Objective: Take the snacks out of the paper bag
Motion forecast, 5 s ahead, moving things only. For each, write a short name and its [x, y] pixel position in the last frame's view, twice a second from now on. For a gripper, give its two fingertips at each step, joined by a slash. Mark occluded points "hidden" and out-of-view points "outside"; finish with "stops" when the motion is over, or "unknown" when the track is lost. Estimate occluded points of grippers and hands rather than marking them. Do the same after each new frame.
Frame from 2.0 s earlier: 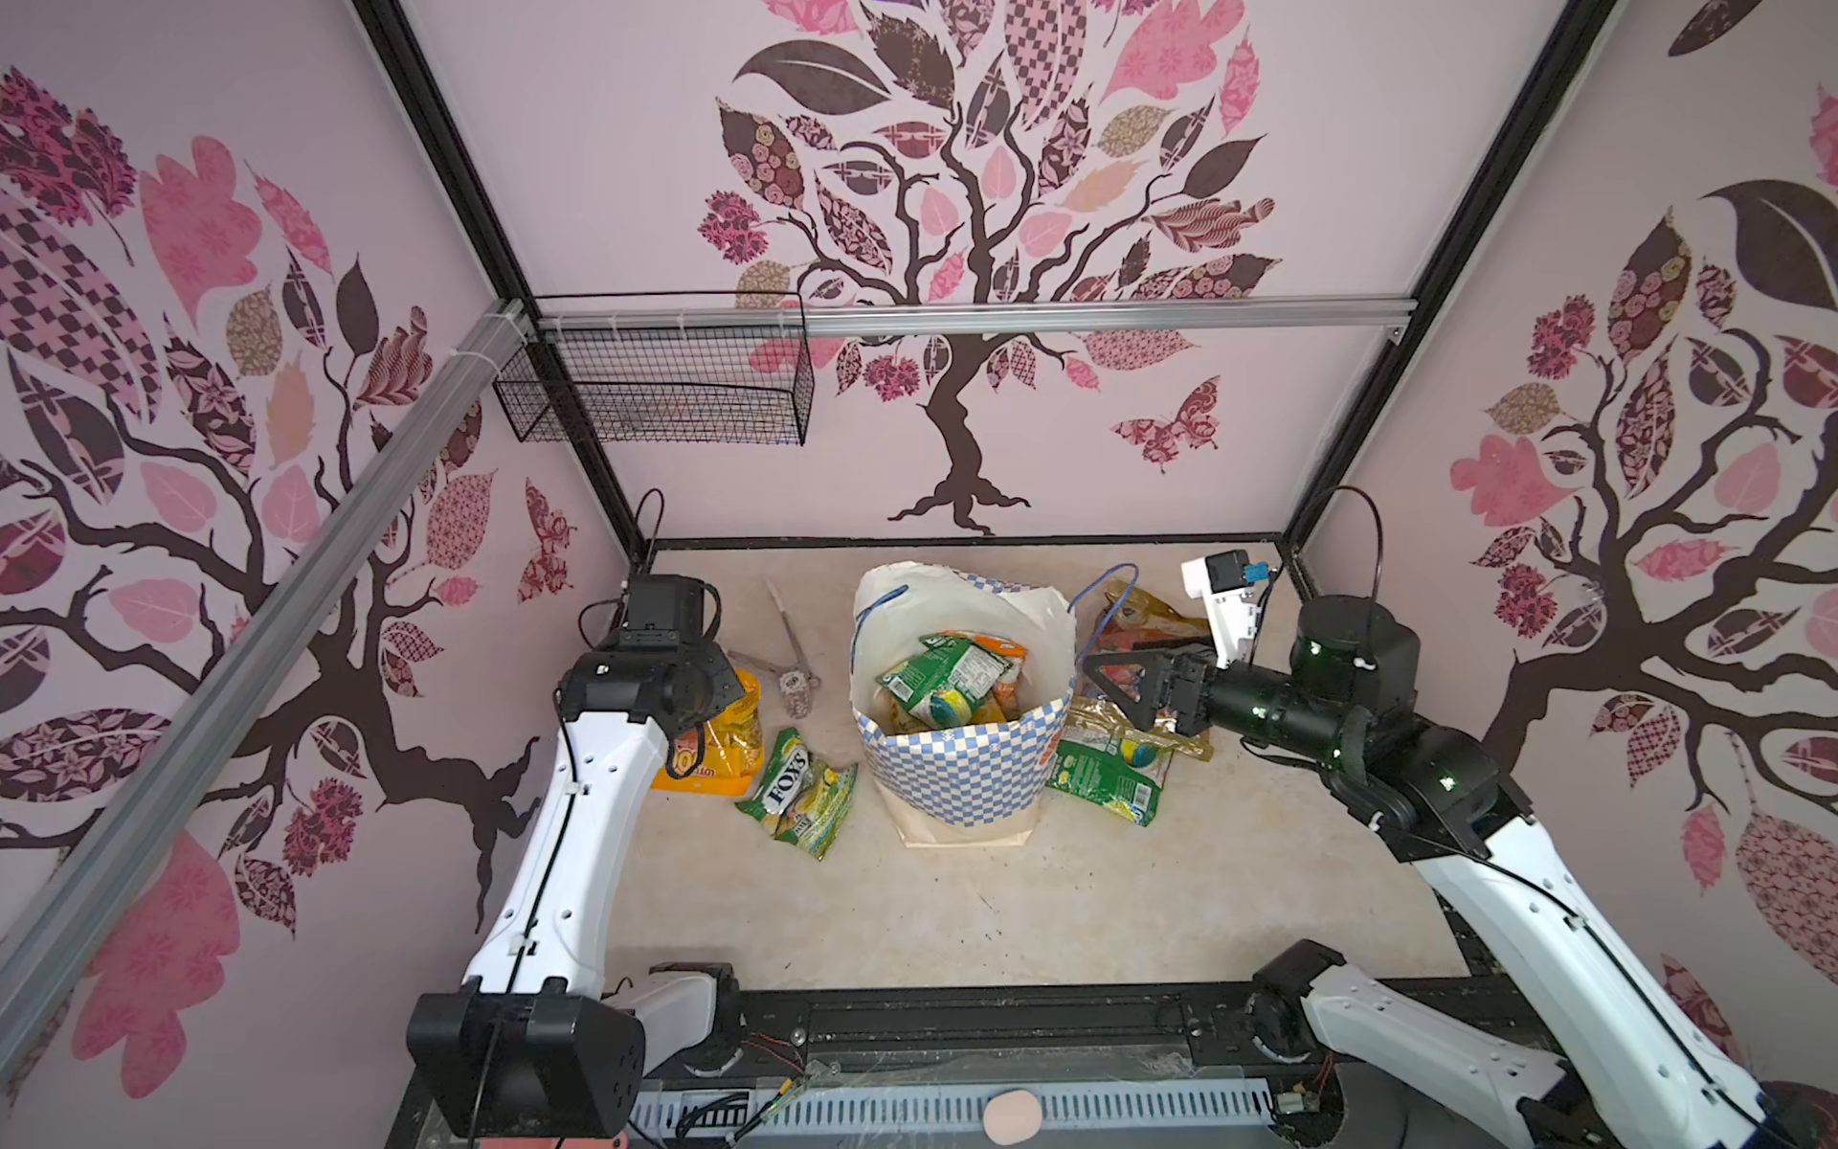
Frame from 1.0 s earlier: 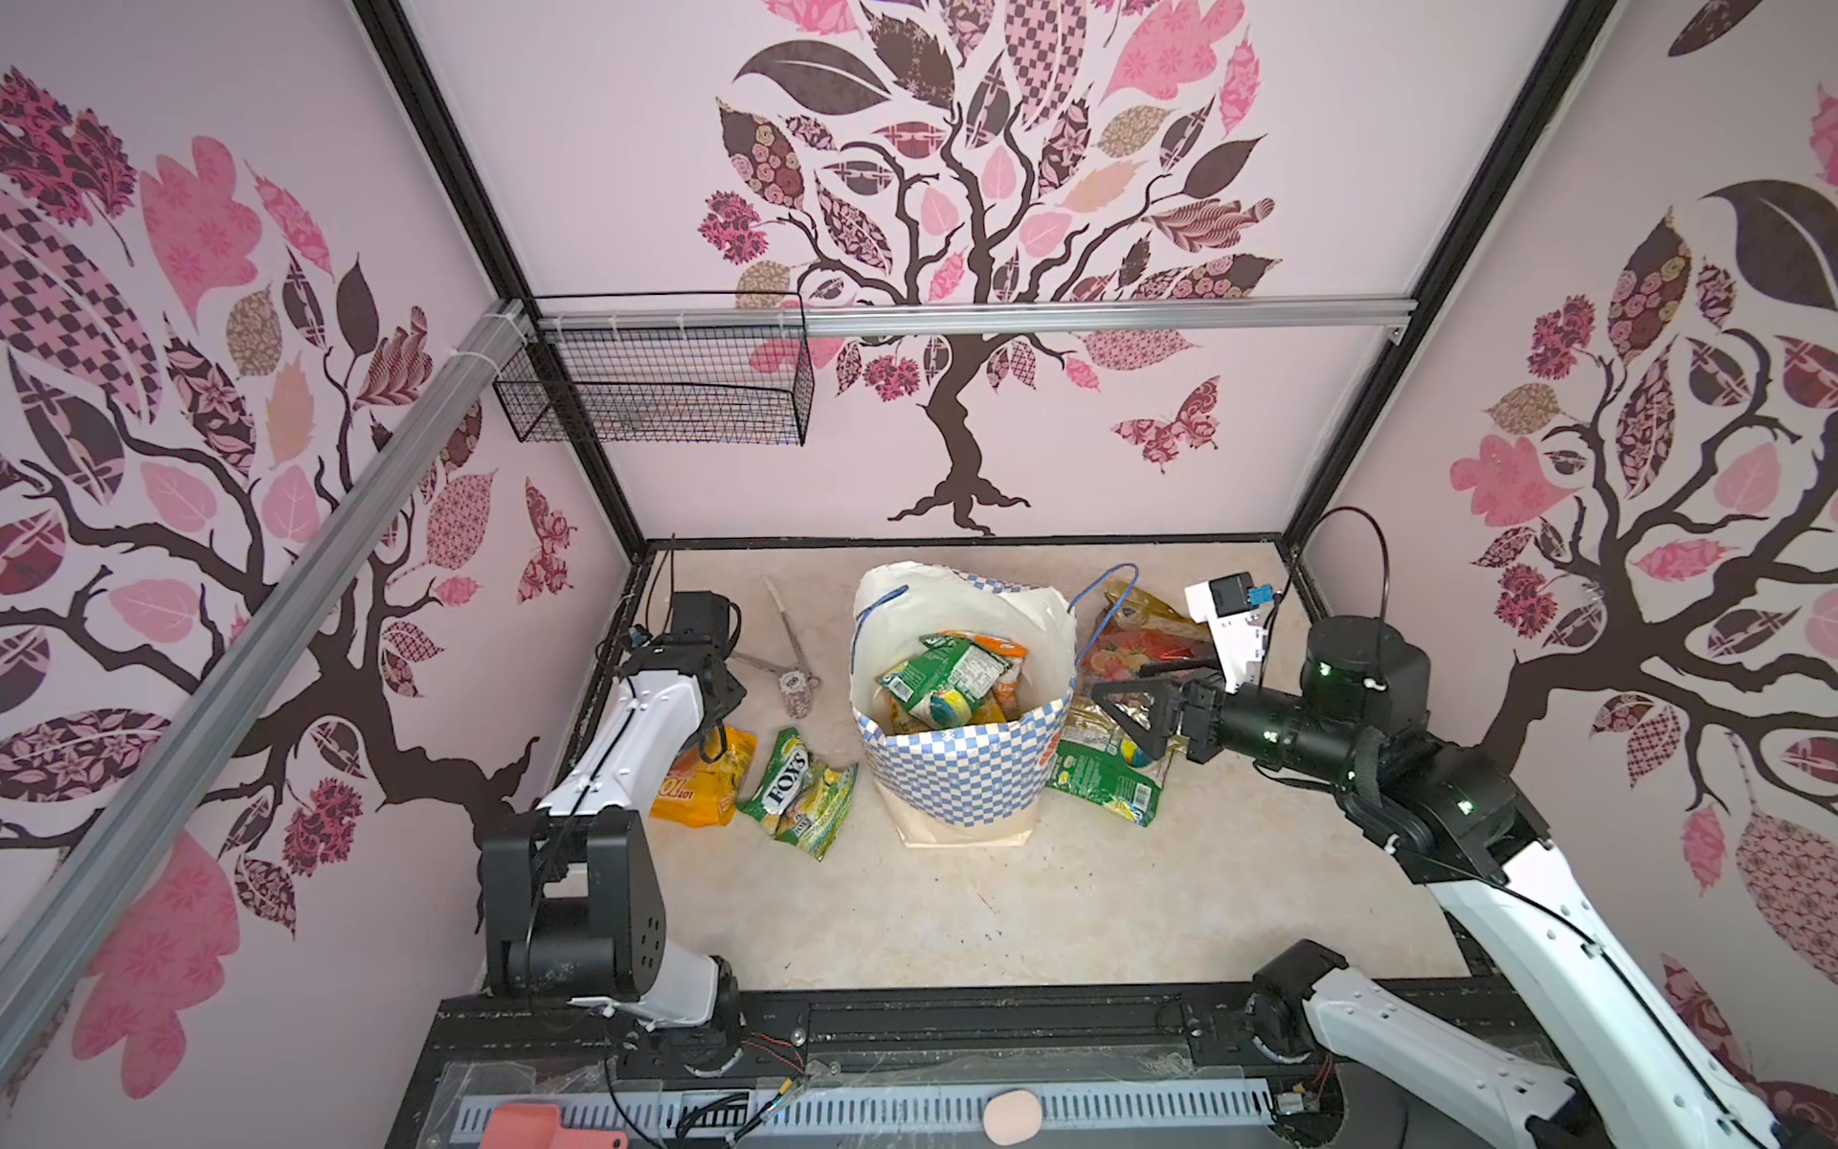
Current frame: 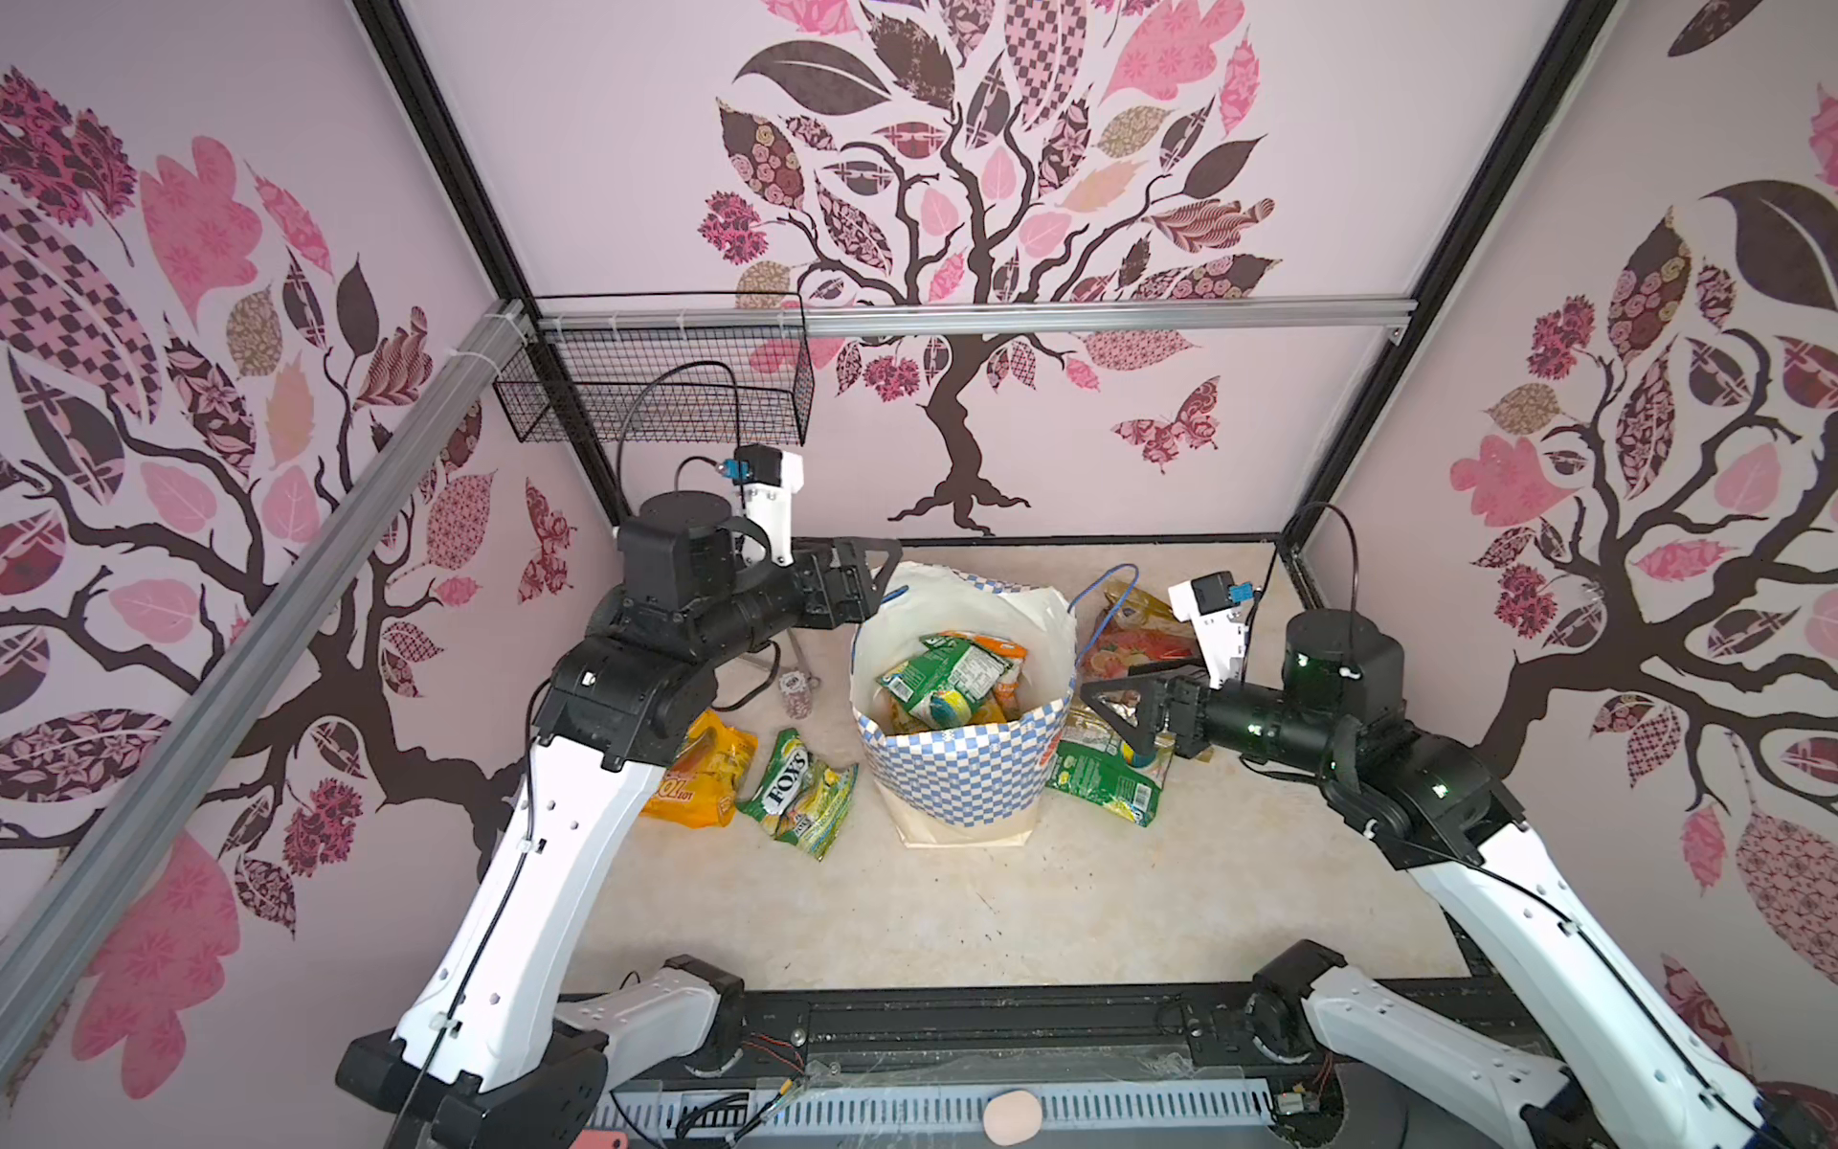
yellow snack pouch: [971, 695] [971, 695] [971, 695] [971, 695] [971, 695] [971, 695] [971, 695] [974, 694] [973, 687] [971, 672] [973, 634]
robot's left gripper: [833, 550]/[897, 549] [958, 606]/[1024, 636] [943, 644]/[1006, 675] [937, 684]/[992, 716] [918, 727]/[971, 757] [916, 744]/[954, 766] [928, 743]/[939, 750] [929, 736]/[937, 742] [931, 717]/[938, 721] [940, 667]/[947, 671] [941, 643]/[947, 647]

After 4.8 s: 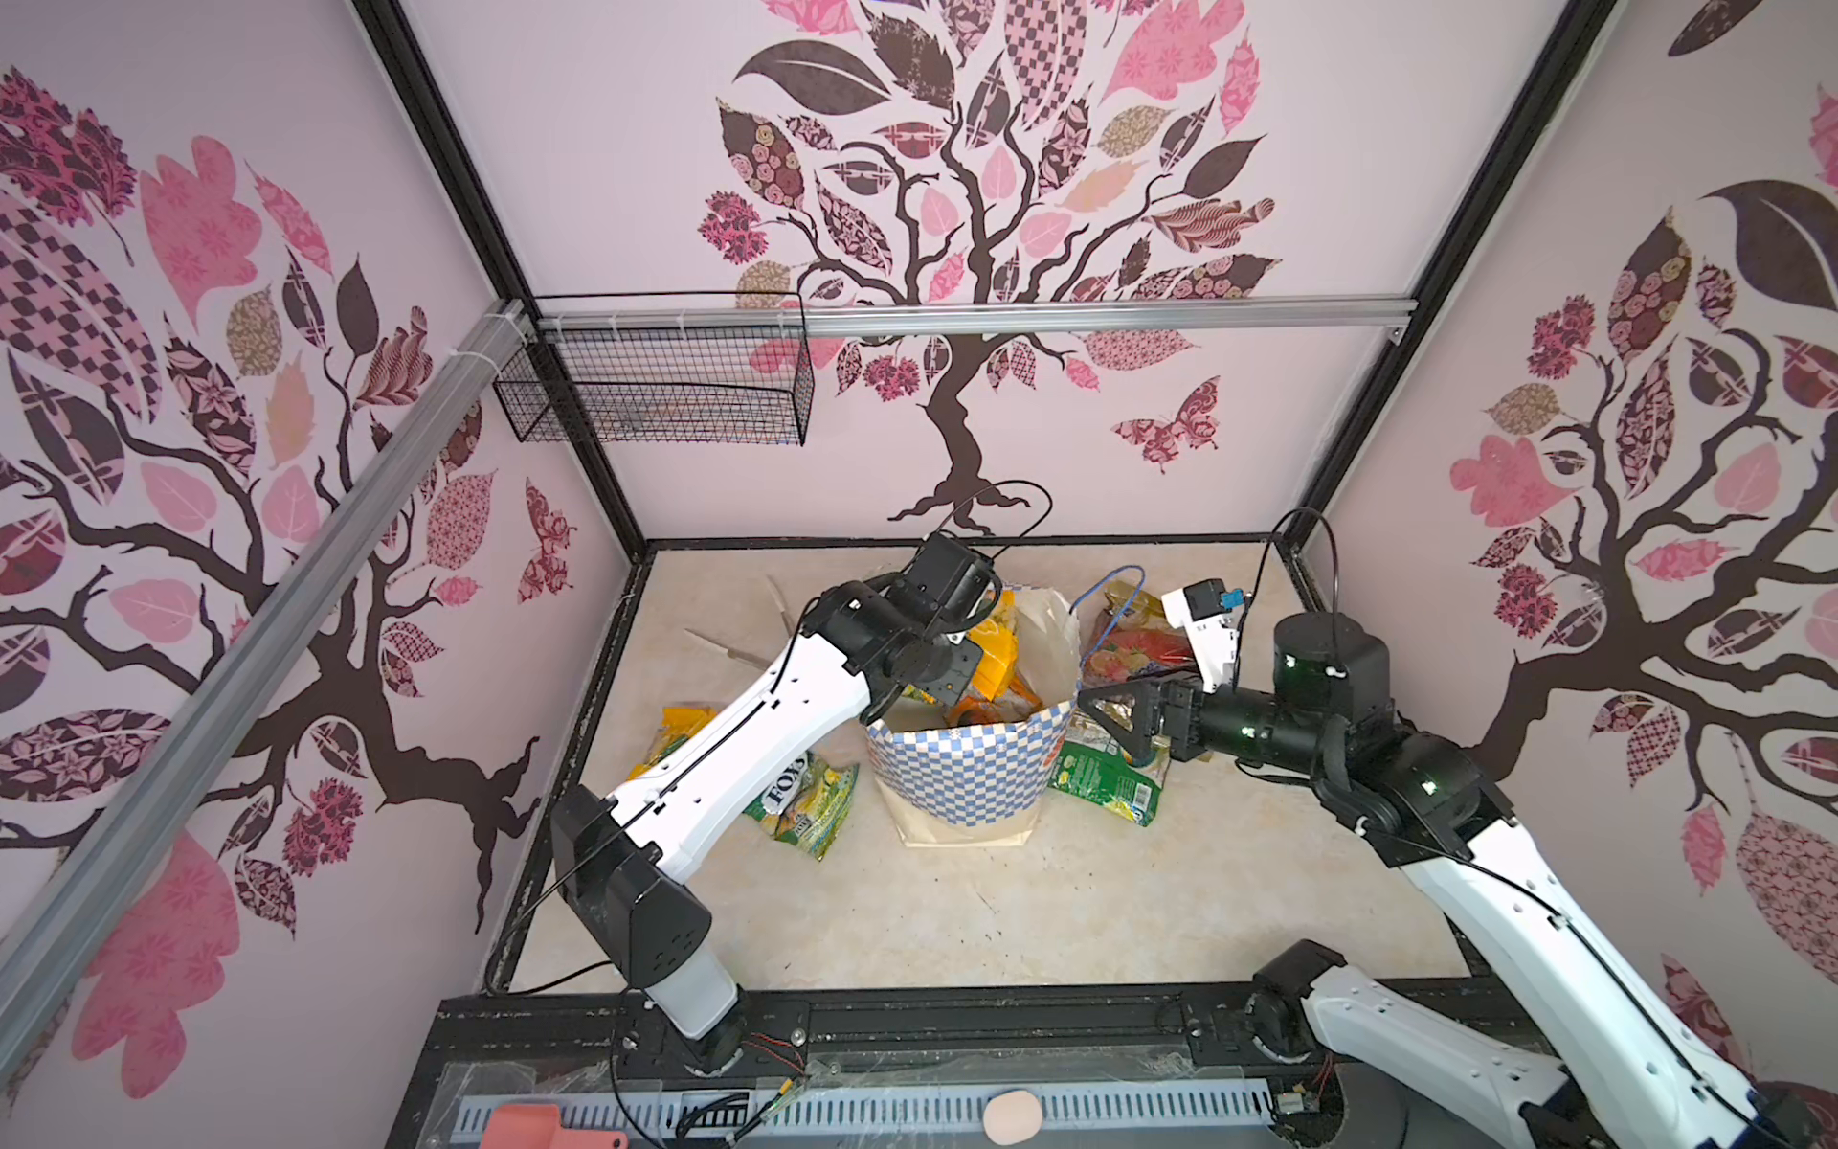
yellow snack pouch: [971, 652] [973, 606] [924, 567] [813, 610] [790, 749] [829, 829] [848, 851] stops
robot's left gripper: [937, 653]/[944, 657] [944, 616]/[951, 620] [919, 580]/[927, 584] [760, 655]/[770, 656] [774, 787]/[781, 785] [847, 877]/[853, 875] [853, 885]/[867, 880] [809, 878]/[880, 858] [770, 742]/[848, 731] [848, 555]/[936, 559] [972, 562]/[1043, 583]

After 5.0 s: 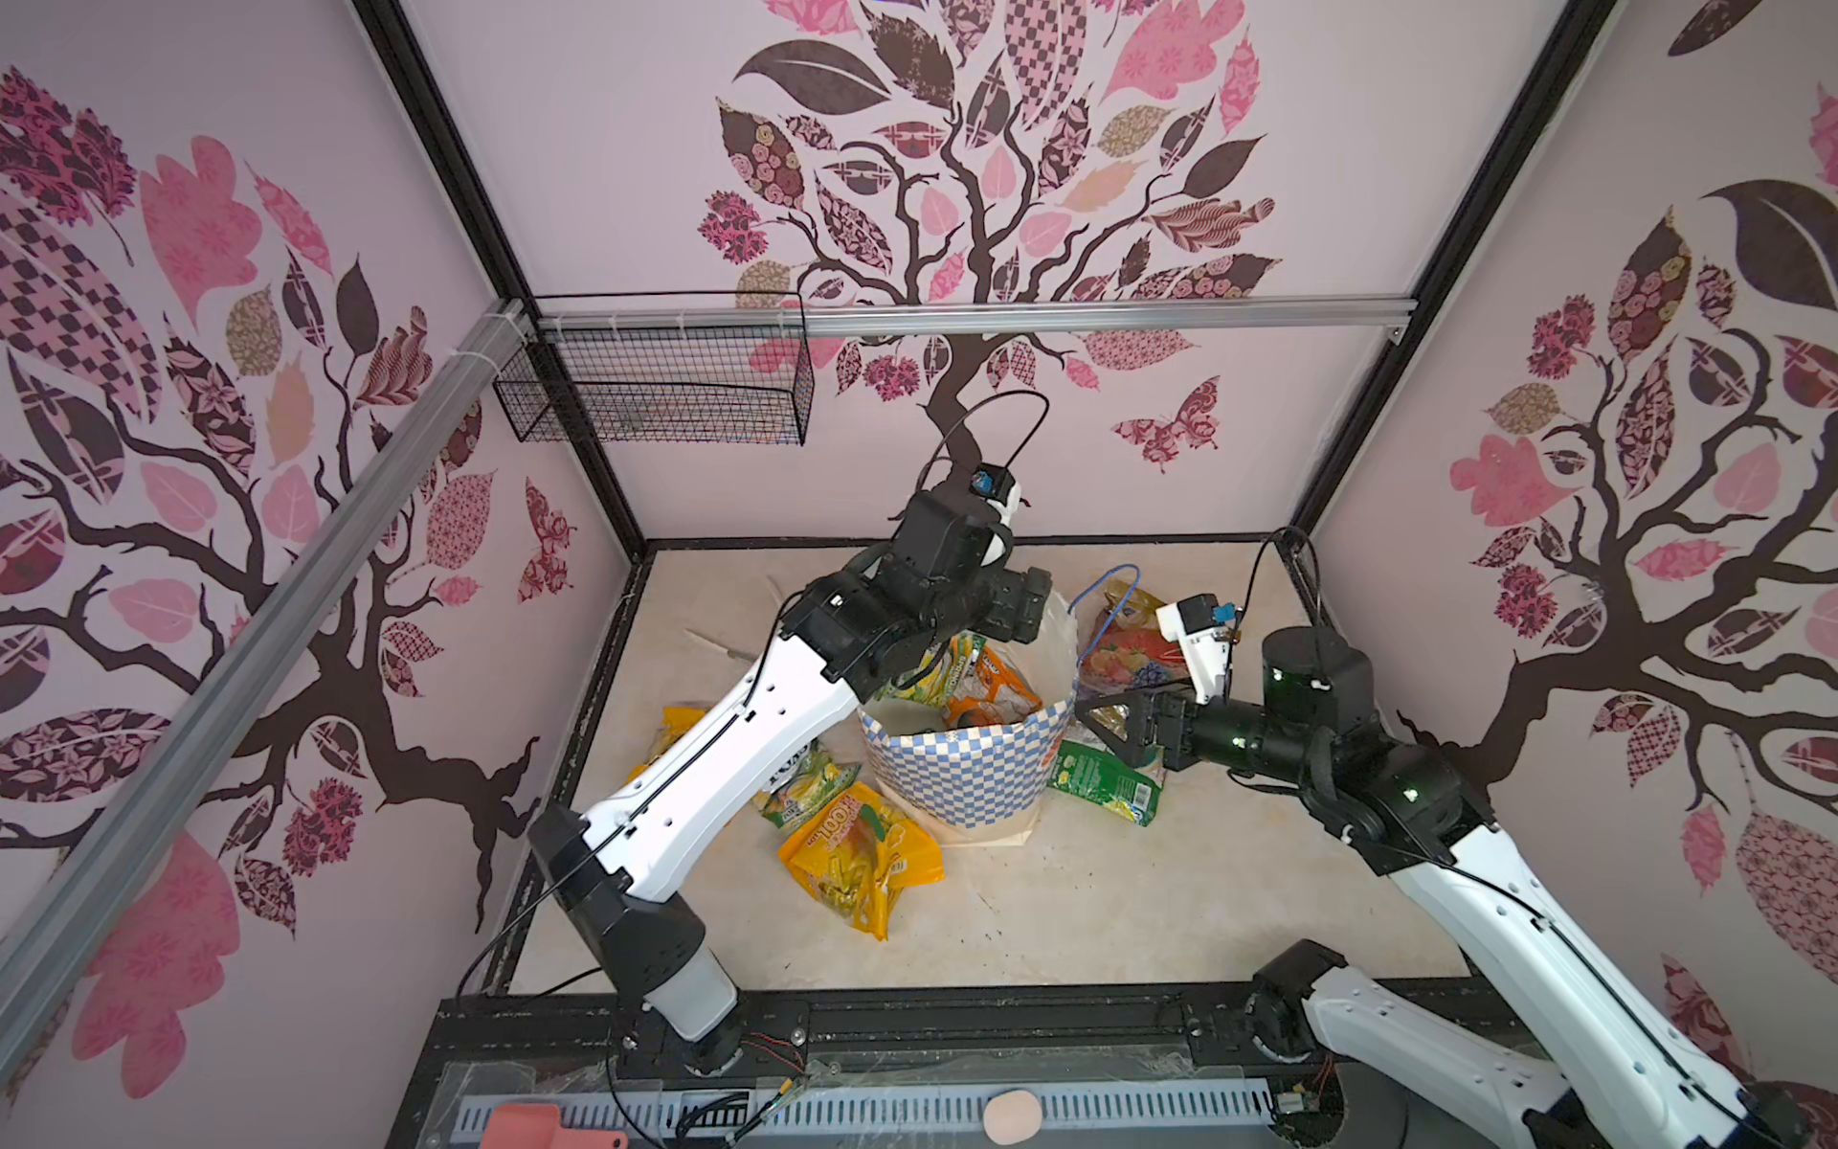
orange and pink Fox's candy packet: [988, 695] [988, 695] [988, 695] [988, 698] [988, 701] [988, 704] [991, 704] [990, 702] [978, 700] [986, 704] [1032, 706]
robot's left gripper: [972, 562]/[1043, 583] [962, 647]/[1022, 663] [945, 697]/[1002, 718] [939, 726]/[992, 751] [934, 753]/[983, 776] [958, 761]/[965, 764] [961, 749]/[964, 749] [971, 701]/[974, 702] [977, 654]/[979, 655] [970, 665]/[973, 666] [994, 595]/[996, 597]

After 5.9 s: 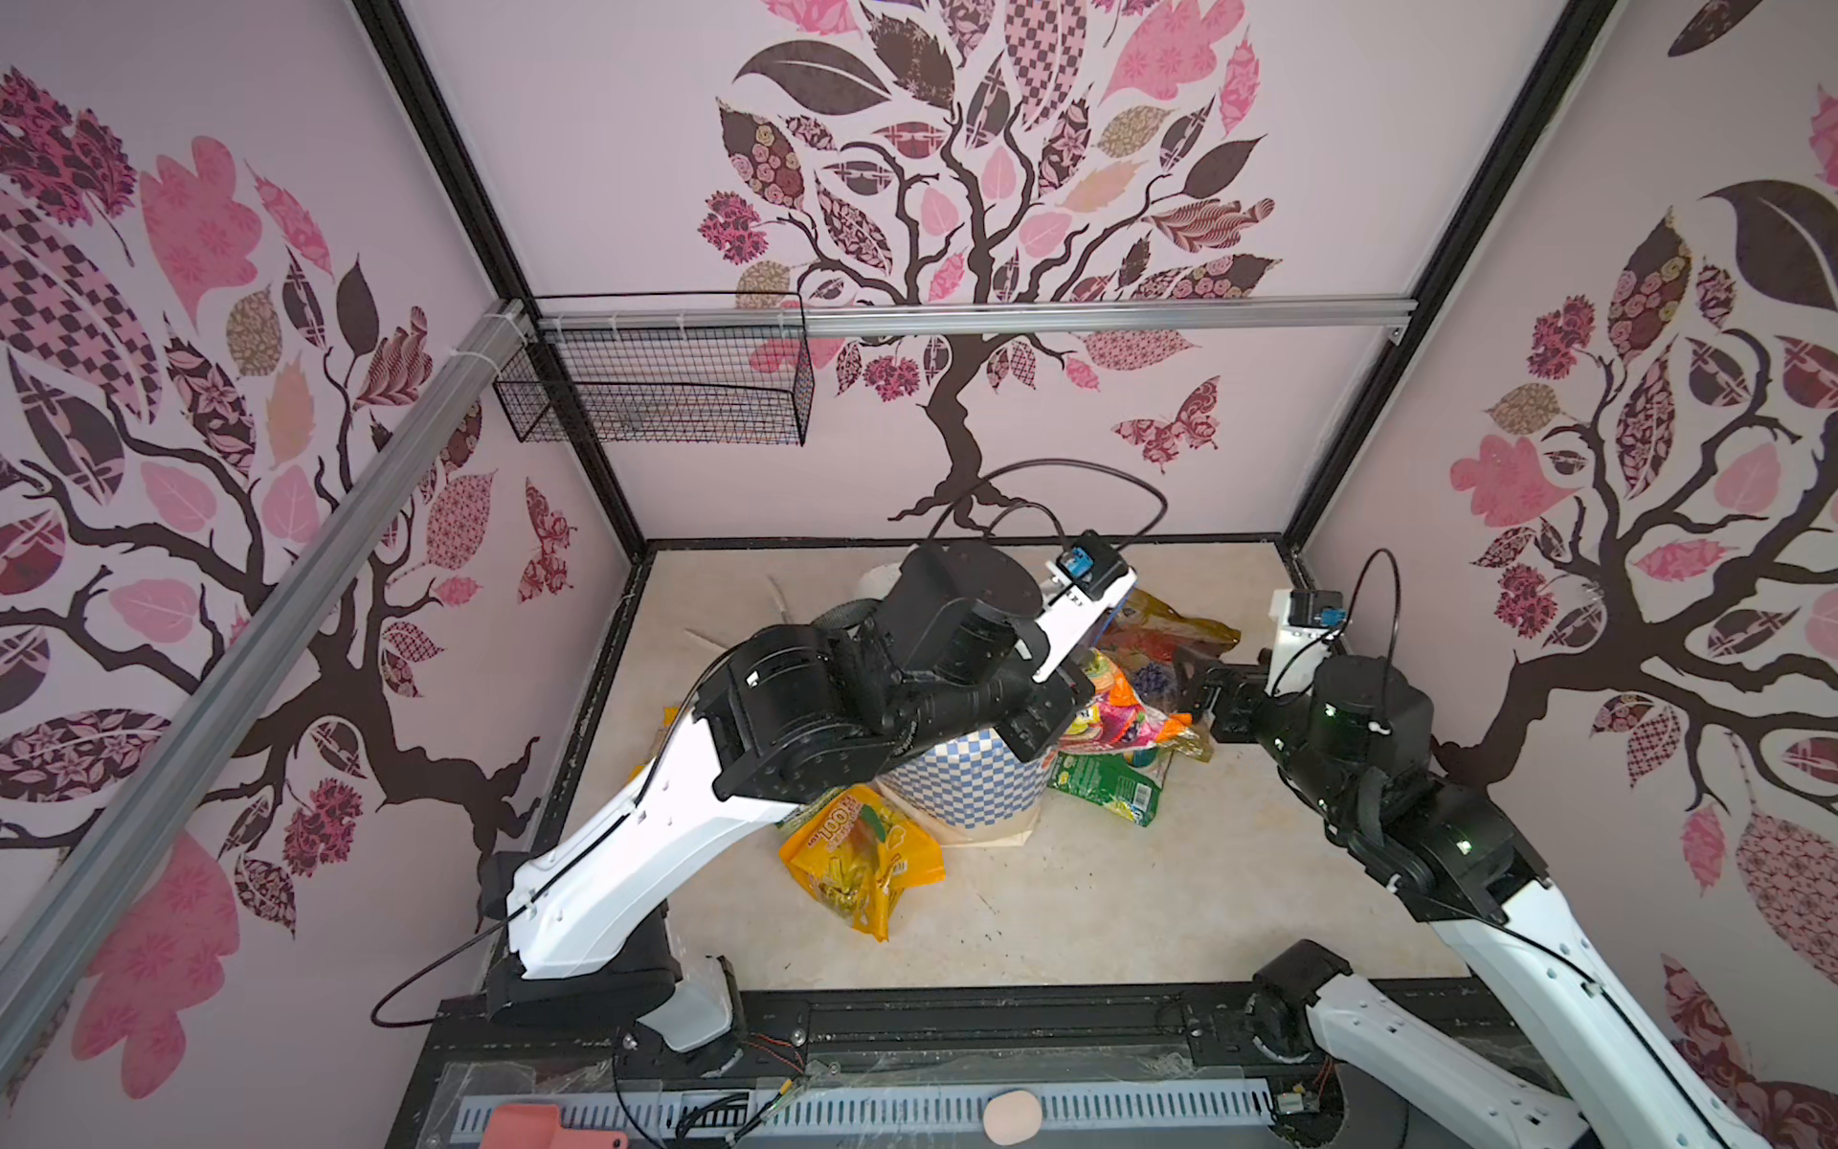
orange and pink Fox's candy packet: [1114, 710] [1126, 792] [1140, 842] [1131, 870] [1126, 888] stops
robot's left gripper: [1079, 648]/[1083, 651] [1116, 755]/[1119, 757] [1137, 809]/[1139, 811] [1136, 796]/[1138, 798] [1128, 780]/[1139, 789] [1153, 697]/[1184, 720] [1040, 584]/[1092, 613] [833, 590]/[909, 601] [772, 666]/[852, 687] [747, 706]/[834, 729] [757, 723]/[841, 741]
robot's right gripper: [1174, 650]/[1258, 654] [1301, 636]/[1396, 669] [1342, 643]/[1432, 688] [1334, 647]/[1422, 692] [1325, 651]/[1413, 694] [1314, 651]/[1402, 690] [1126, 683]/[1193, 662] [1068, 637]/[1121, 608] [942, 657]/[1006, 618] [924, 672]/[985, 638] [909, 719]/[962, 693]

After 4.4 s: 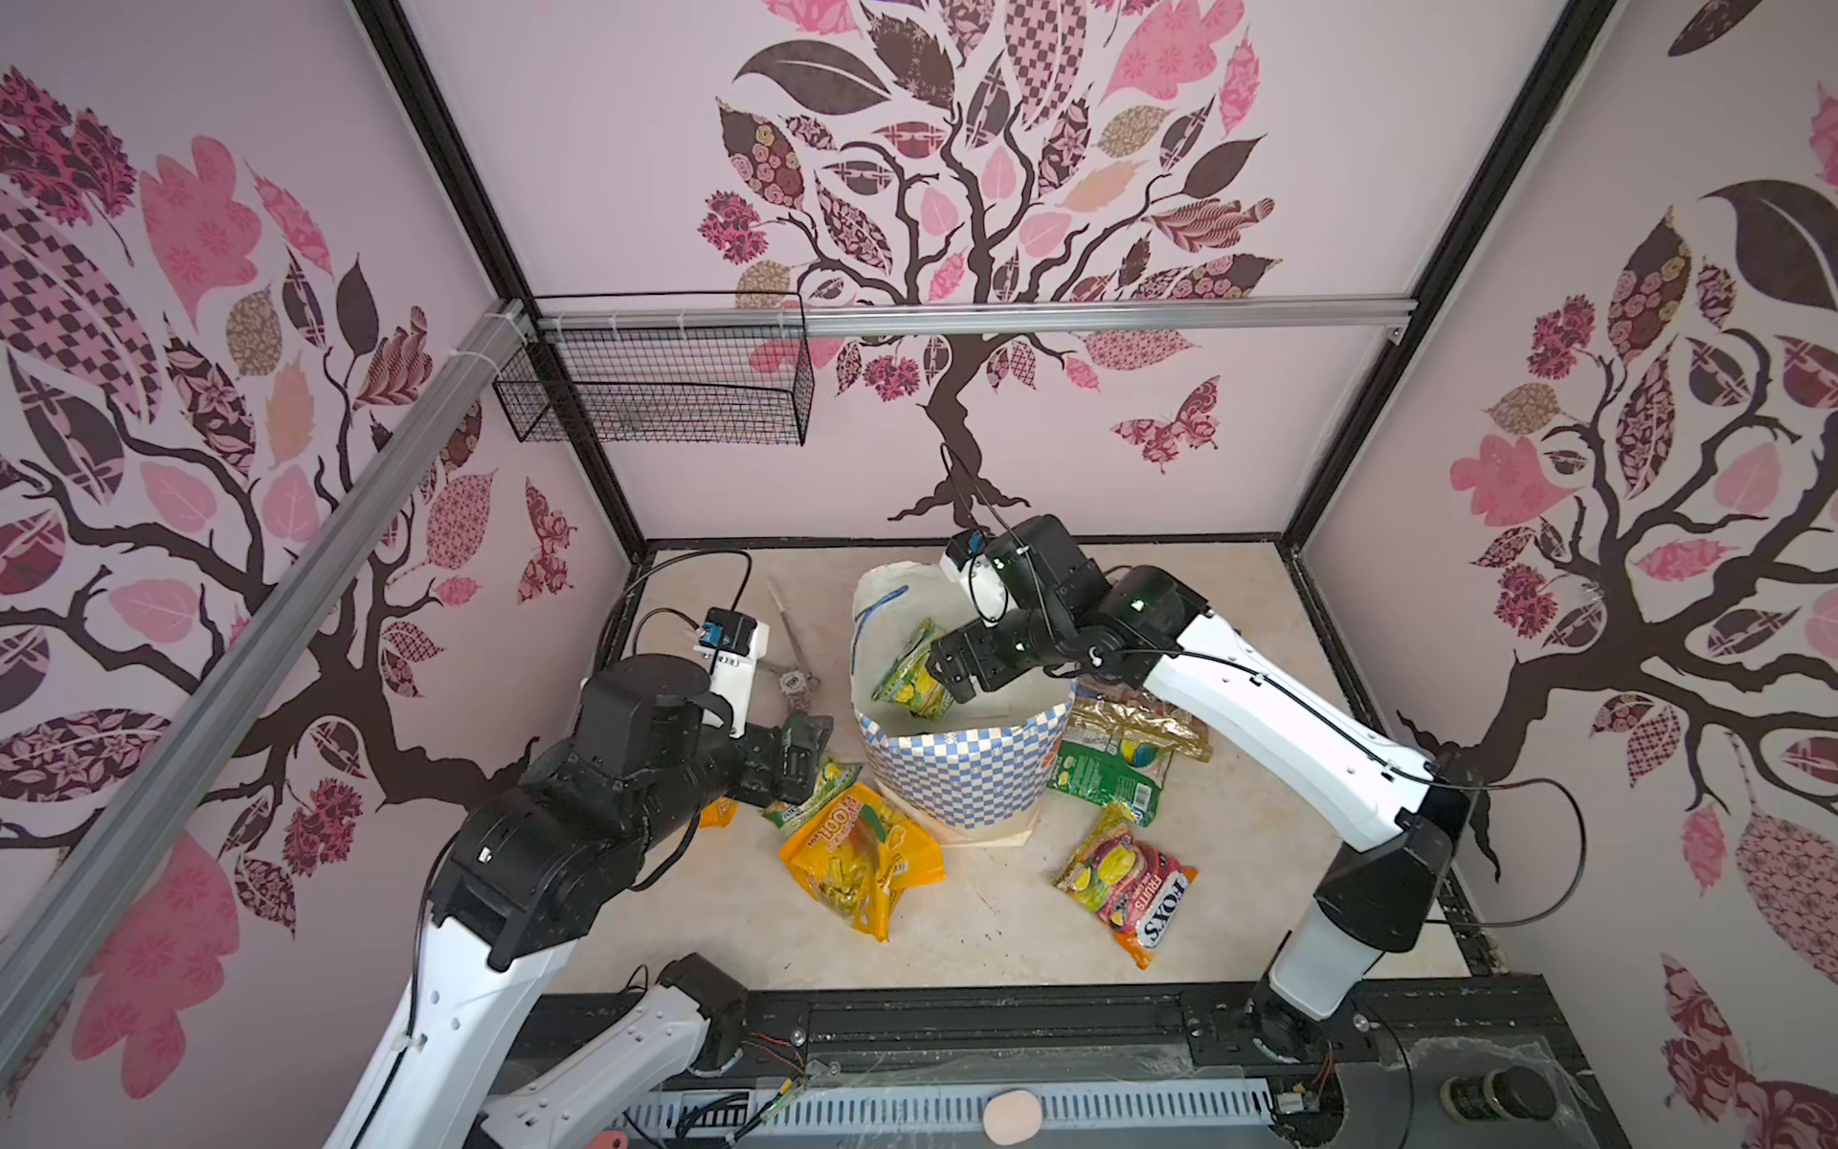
teal snack packet: hidden hidden hidden hidden hidden hidden [935, 716] [932, 682] [942, 661] [988, 569] [1189, 545]
robot's left gripper: [742, 700]/[831, 723] [756, 723]/[841, 742] [757, 717]/[842, 732] [761, 715]/[845, 730] [760, 716]/[844, 731] [763, 721]/[846, 735] [766, 720]/[848, 735] [783, 712]/[862, 727] [788, 710]/[865, 729] [838, 692]/[902, 725] [920, 714]/[974, 775]
robot's right gripper: [929, 669]/[992, 633] [911, 705]/[962, 679] [907, 754]/[961, 727] [917, 793]/[967, 765] [930, 780]/[941, 774] [935, 761]/[946, 755] [931, 732]/[942, 727] [937, 668]/[949, 664] [941, 641]/[953, 637] [993, 543]/[1007, 539] [1204, 508]/[1222, 509]

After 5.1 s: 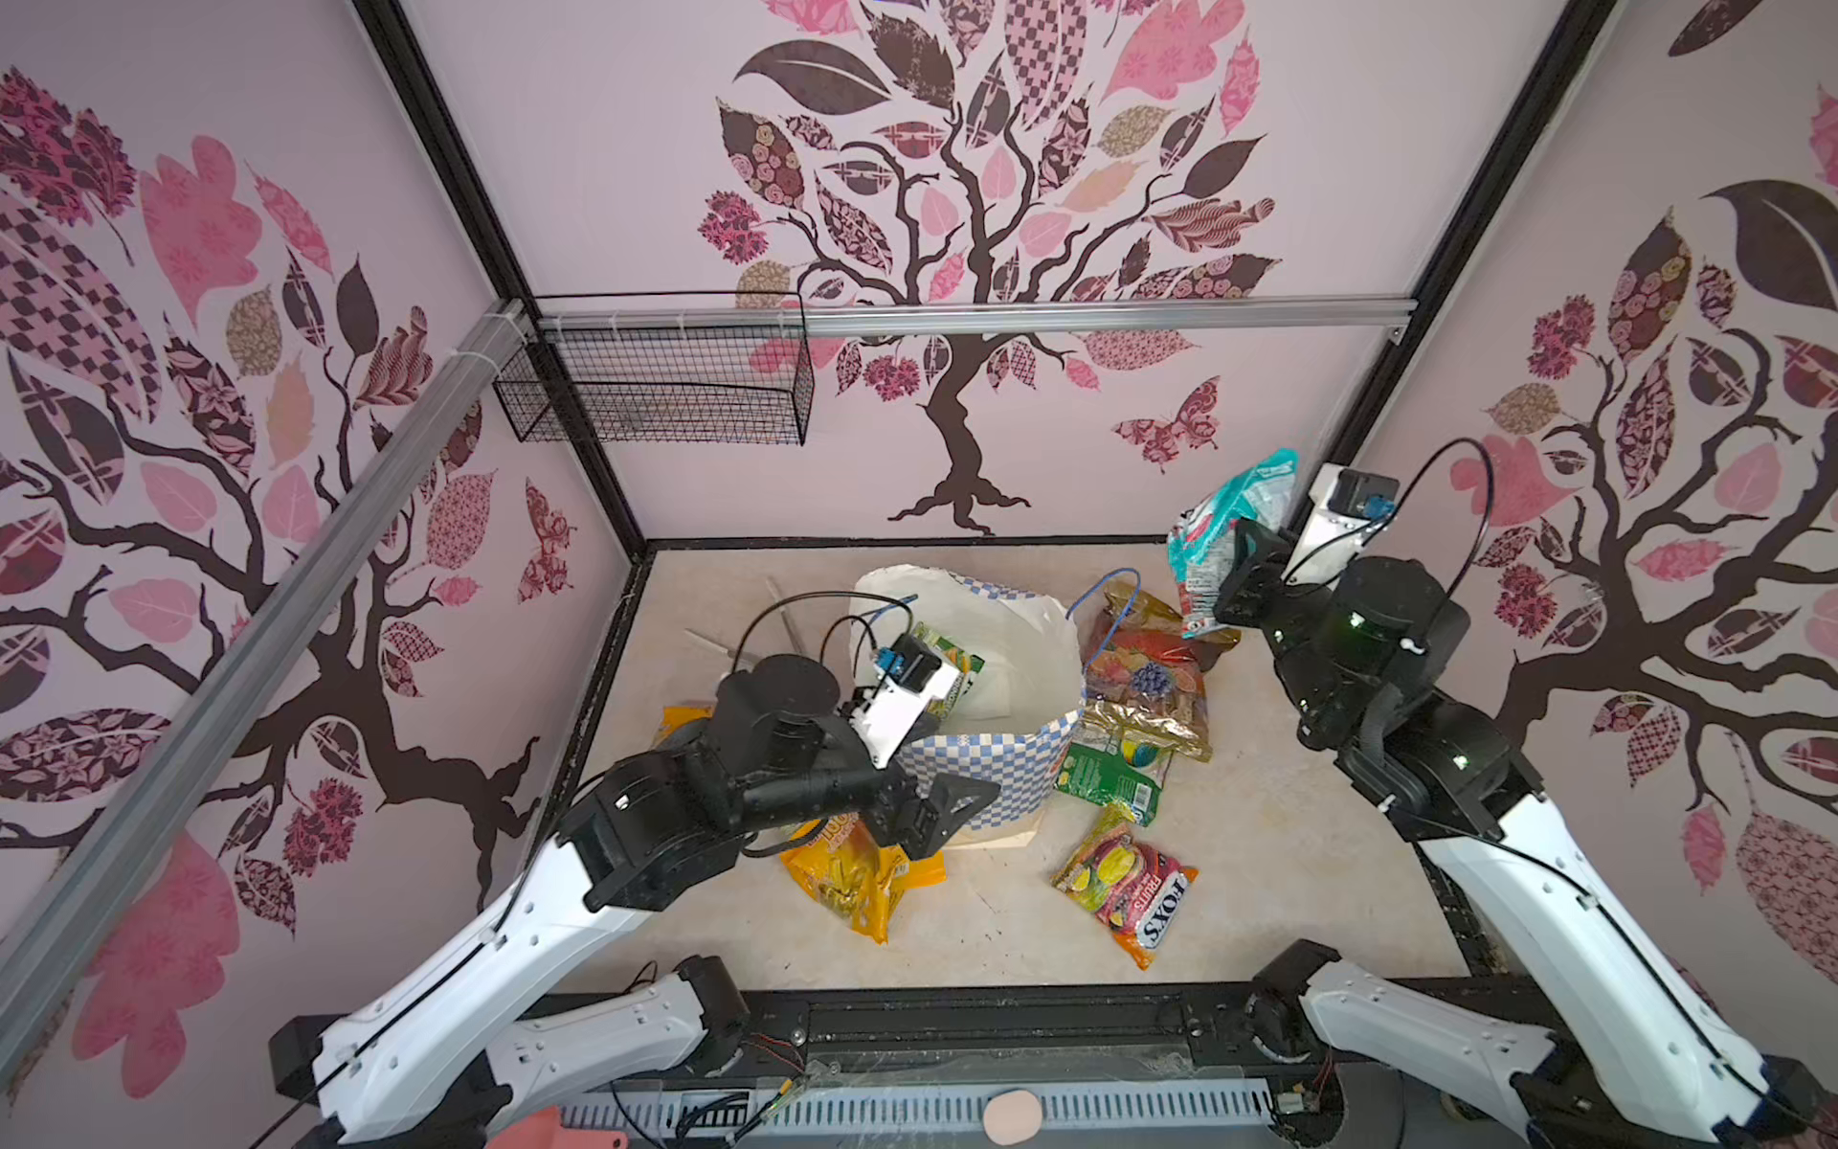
teal snack packet: [1229, 540] [1244, 669] [1212, 787] stops
robot's left gripper: [942, 725]/[996, 791] [939, 718]/[999, 789] [920, 710]/[985, 777] [916, 705]/[982, 770] [895, 689]/[967, 751] [848, 684]/[926, 739] stops
robot's right gripper: [1237, 522]/[1255, 525] [1250, 656]/[1265, 663] [1230, 763]/[1242, 771] [1221, 757]/[1253, 779] [1205, 626]/[1259, 654] [1101, 510]/[1152, 514] [956, 606]/[1013, 574] [941, 706]/[997, 669] [948, 792]/[999, 753] [953, 846]/[1002, 808] [923, 808]/[978, 777]

